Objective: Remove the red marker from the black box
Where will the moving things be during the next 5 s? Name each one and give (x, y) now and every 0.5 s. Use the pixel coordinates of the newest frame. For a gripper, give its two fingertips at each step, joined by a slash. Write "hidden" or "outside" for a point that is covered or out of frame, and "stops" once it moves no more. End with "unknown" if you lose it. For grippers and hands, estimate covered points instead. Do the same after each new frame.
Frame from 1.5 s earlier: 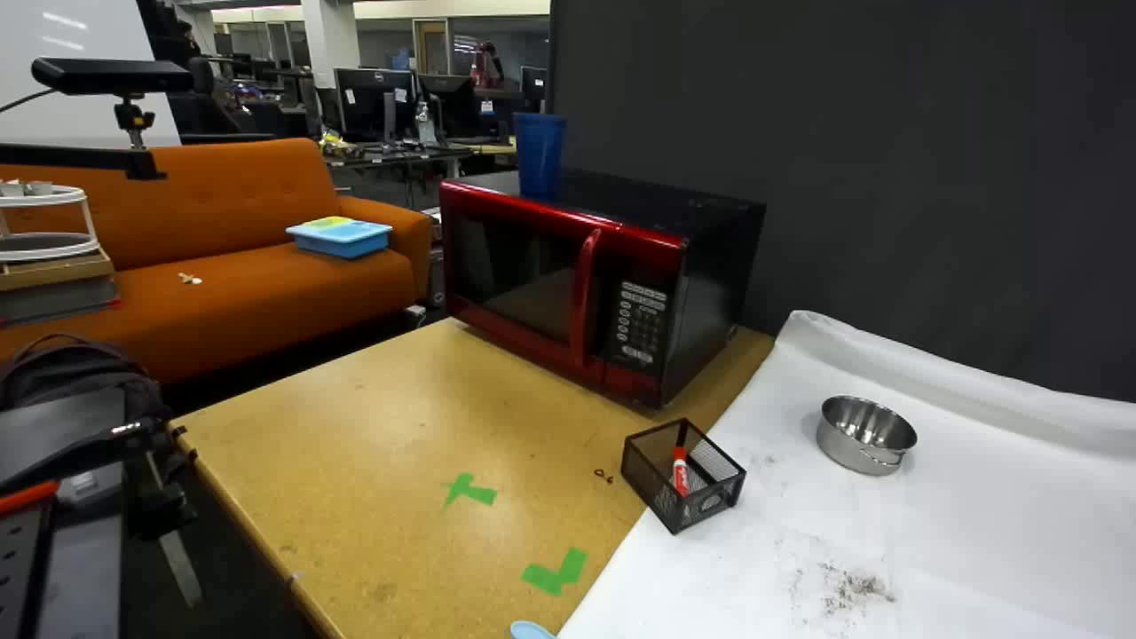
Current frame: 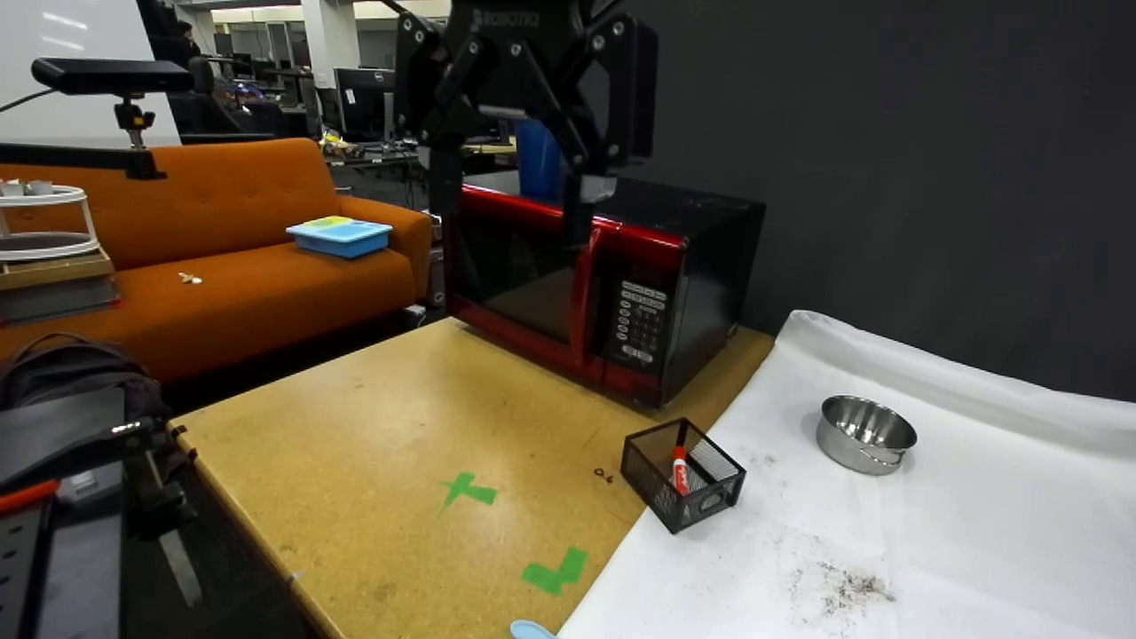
red marker: (680, 470) (680, 470) (680, 470) (680, 470) (680, 470) (680, 470) (678, 472) (677, 475) (683, 463) (676, 423) (622, 423)
gripper: (577, 241)/(454, 214) (596, 256)/(473, 227) (625, 341)/(526, 312) (686, 417)/(606, 391) (701, 435)/(630, 415) (694, 439)/(651, 429) (682, 459)/(667, 455) (681, 494)/(659, 486) (682, 480)/(669, 476) (701, 409)/(687, 405) (626, 414)/(612, 410)

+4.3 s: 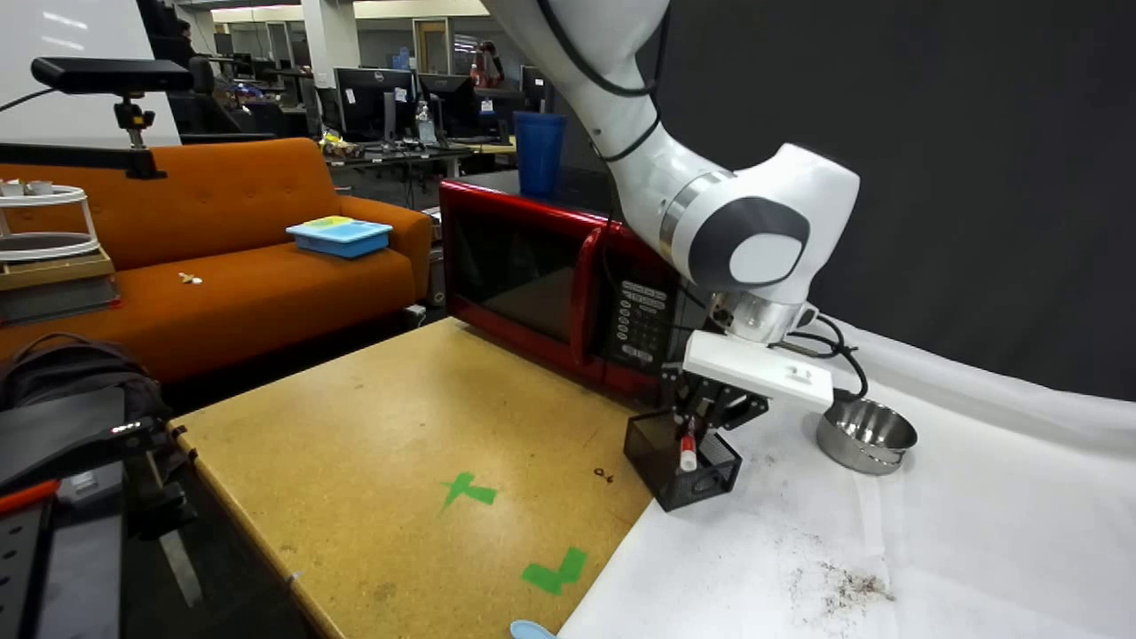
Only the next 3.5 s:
red marker: (689, 446) (662, 397) (571, 462) (514, 513) (484, 550) (454, 586) stops
gripper: (694, 444)/(681, 440) (675, 395)/(661, 391) (571, 458)/(557, 453) (506, 565)/(490, 560) (502, 609)/(456, 592) (522, 614)/(436, 587) (540, 590)/(452, 570) (590, 531)/(492, 512)

